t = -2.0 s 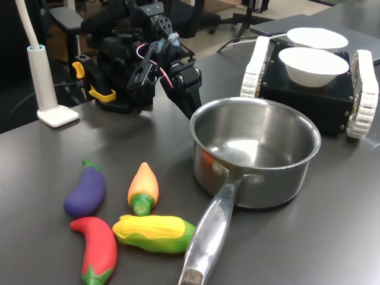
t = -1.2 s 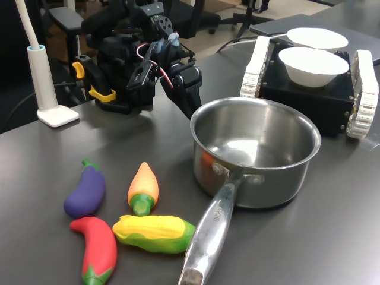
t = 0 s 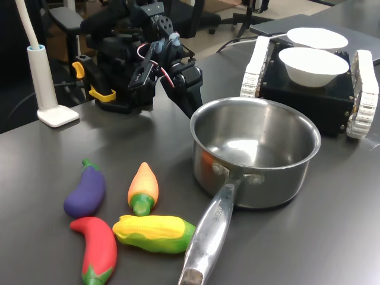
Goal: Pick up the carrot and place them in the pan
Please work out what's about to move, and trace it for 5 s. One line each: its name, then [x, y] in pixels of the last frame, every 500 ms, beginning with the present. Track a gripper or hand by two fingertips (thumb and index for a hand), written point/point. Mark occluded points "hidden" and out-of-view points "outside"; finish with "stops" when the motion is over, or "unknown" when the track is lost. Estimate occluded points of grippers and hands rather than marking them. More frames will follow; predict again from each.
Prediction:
black robot gripper: [197, 122]/[200, 120] [196, 122]/[199, 120] [196, 122]/[200, 120] [196, 120]/[199, 117] [192, 113]/[195, 111] [187, 107]/[190, 105] [182, 95]/[185, 94] [173, 81]/[176, 79] [157, 73]/[160, 72] [142, 76]/[147, 74] [138, 93]/[150, 89]

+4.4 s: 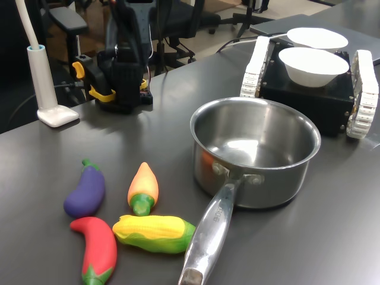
orange toy carrot: [143, 189] [143, 189] [143, 189] [143, 189] [143, 189] [143, 189] [143, 190] [142, 190] [142, 190] [137, 188] [122, 180]
black robot gripper: [143, 72]/[146, 71] [139, 90]/[149, 86] [134, 107]/[153, 101] [129, 123]/[155, 117] [127, 142]/[158, 139] [126, 159]/[159, 160] [127, 170]/[158, 172] [130, 176]/[157, 180] [134, 183]/[156, 187] [131, 180]/[148, 187] [120, 170]/[132, 179]
human hand: outside outside outside outside outside outside outside outside [141, 34]/[148, 40] [93, 33]/[100, 45] [60, 31]/[70, 45]

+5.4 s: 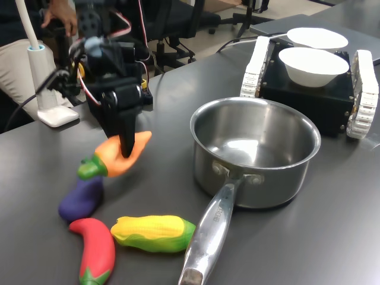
orange toy carrot: [115, 156] [105, 107] [101, 59] [117, 7] [146, 0] [191, 0] [244, 8] [254, 47] [258, 81] [254, 97] [254, 102]
black robot gripper: [116, 146]/[126, 157] [109, 100]/[115, 111] [107, 52]/[110, 62] outside outside outside outside outside [253, 74]/[267, 79] [250, 90]/[264, 96] [249, 95]/[268, 99]
human hand: [43, 26]/[68, 35] [37, 22]/[52, 27] [34, 25]/[50, 29] stops

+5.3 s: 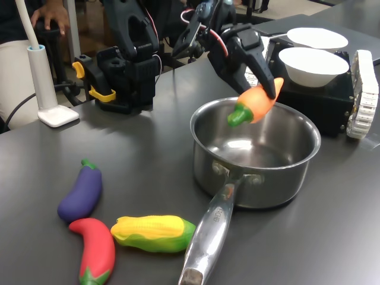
orange toy carrot: [256, 103] [268, 112] [252, 166] [250, 164] [254, 166] stops
black robot gripper: [250, 97]/[273, 99] [257, 99]/[283, 83] [256, 100]/[291, 65] [254, 94]/[287, 59] [252, 79]/[276, 51] [248, 53]/[254, 41] [234, 36]/[237, 31] [221, 31]/[223, 26] [211, 43]/[213, 38] [205, 64]/[207, 59] [204, 100]/[207, 97]

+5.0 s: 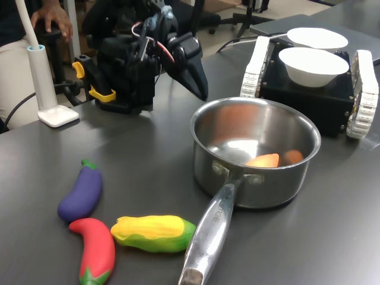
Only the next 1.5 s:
black robot gripper: [204, 100]/[207, 97] [198, 122]/[201, 119] stops

